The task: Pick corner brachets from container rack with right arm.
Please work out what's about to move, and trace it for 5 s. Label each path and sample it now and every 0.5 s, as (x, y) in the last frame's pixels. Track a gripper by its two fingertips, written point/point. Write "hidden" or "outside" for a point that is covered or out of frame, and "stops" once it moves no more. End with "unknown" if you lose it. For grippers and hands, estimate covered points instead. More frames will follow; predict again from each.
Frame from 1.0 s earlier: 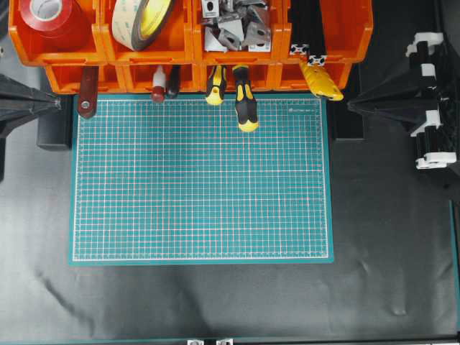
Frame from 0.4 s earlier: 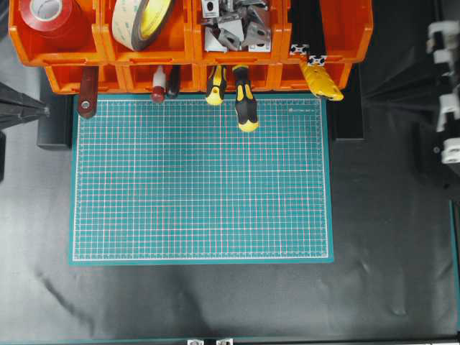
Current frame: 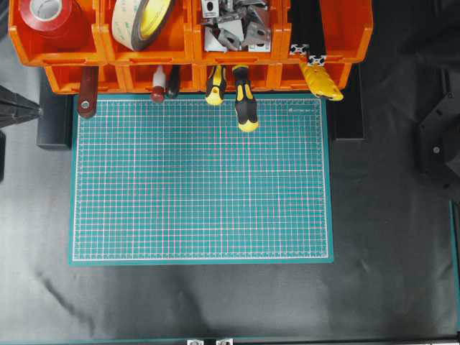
metal corner bracket: (232, 27) (232, 27) (232, 27) hidden hidden hidden hidden hidden hidden (363, 124) (292, 201)
robot's left gripper: (35, 96)/(34, 102) (34, 95)/(34, 101) (19, 92)/(18, 98) (15, 90)/(14, 97) (16, 91)/(15, 97) (16, 91)/(15, 98) (16, 91)/(15, 98) (15, 91)/(14, 97) (6, 88)/(5, 94) outside outside
robot's right gripper: (401, 54)/(402, 44) (330, 4)/outside (262, 34)/outside (230, 39)/outside (226, 40)/outside (230, 32)/outside (230, 28)/outside outside (281, 1)/outside (363, 125)/(360, 107) (292, 206)/(288, 193)

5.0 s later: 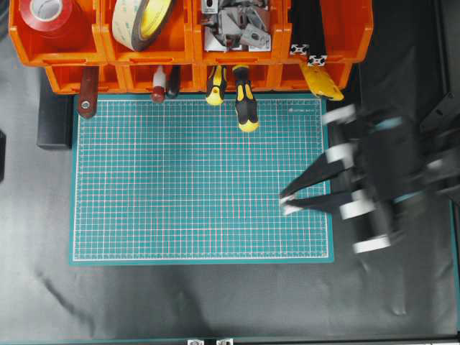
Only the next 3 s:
metal corner bracket: (289, 204) hidden hidden hidden (190, 195) stops
robot's right gripper: (288, 208)/(284, 194) (228, 221)/(224, 210) (216, 216)/(212, 206) (213, 228)/(199, 190) (215, 237)/(203, 192) (271, 234)/(259, 180) (364, 201)/(349, 144)

